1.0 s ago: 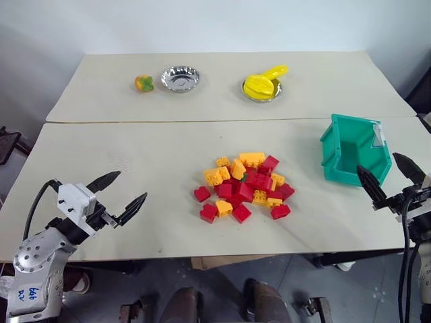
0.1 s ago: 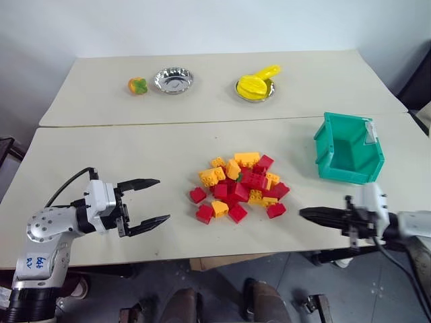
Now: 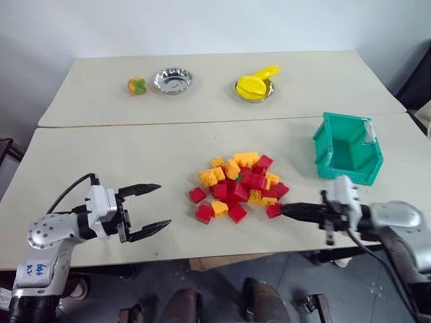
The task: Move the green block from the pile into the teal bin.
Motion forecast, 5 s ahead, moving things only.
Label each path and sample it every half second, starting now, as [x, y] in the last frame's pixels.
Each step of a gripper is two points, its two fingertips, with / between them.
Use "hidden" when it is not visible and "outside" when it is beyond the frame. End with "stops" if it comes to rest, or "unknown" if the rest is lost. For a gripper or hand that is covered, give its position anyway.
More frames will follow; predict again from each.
green block: [241, 178] [246, 169] [256, 158] [256, 158] [255, 159] [257, 159] [256, 158] [256, 156] [249, 157] [251, 159] [246, 159]
long yellow block: [246, 159] [249, 149] [252, 139] [251, 139] [251, 139] [252, 139] [252, 139] [250, 139] [244, 139] [245, 139] [241, 138]
long red block: [253, 181] [248, 164] [233, 148] [232, 148] [231, 147] [233, 147] [232, 147] [231, 147] [225, 148] [226, 148] [222, 147]
small red block: [265, 163] [271, 160] hidden hidden [275, 147] [277, 147] [275, 147] [274, 147] [268, 146] [269, 145] [266, 143]
red cube block: [240, 192] [244, 191] [253, 171] [251, 170] [250, 169] [252, 169] [251, 169] [251, 168] [244, 170] [247, 170] [242, 169]
left gripper: [162, 186]/[172, 220] [160, 185]/[172, 219] [161, 182]/[174, 216] [161, 178]/[173, 212] [160, 175]/[173, 207] [160, 175]/[173, 207] [159, 177]/[173, 208] [159, 175]/[173, 206] [159, 171]/[174, 201] stops
right gripper: [279, 211]/[281, 207] [222, 176]/[224, 174] [239, 166]/[241, 163] [263, 166]/[269, 154] [286, 167]/[298, 144] [266, 160]/[274, 138] [255, 160]/[259, 146] [256, 160]/[261, 146] [246, 162]/[250, 149] [259, 169]/[264, 155] [253, 166]/[259, 152]

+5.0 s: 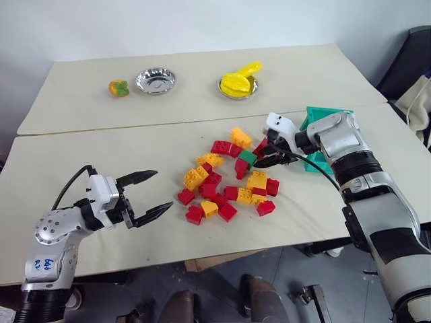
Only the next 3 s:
green block: [246, 159] [245, 157] [250, 157] [251, 157] [251, 153] [250, 153] [306, 112]
small red block: [266, 143] [265, 143] hidden hidden hidden hidden [284, 139]
red cube block: [242, 169] [240, 169] [245, 170] [249, 169] [253, 167] [261, 168] [264, 169]
left gripper: [158, 172]/[173, 202] [157, 171]/[173, 202] [156, 170]/[172, 200] [157, 169]/[173, 199] [160, 169]/[176, 199] [160, 169]/[176, 198] [174, 164]/[191, 198]
right gripper: [253, 166]/[259, 152] [244, 166]/[254, 147] [236, 166]/[244, 145] [239, 166]/[250, 148] [237, 164]/[249, 143] [241, 158]/[251, 145] [295, 114]/[306, 104]

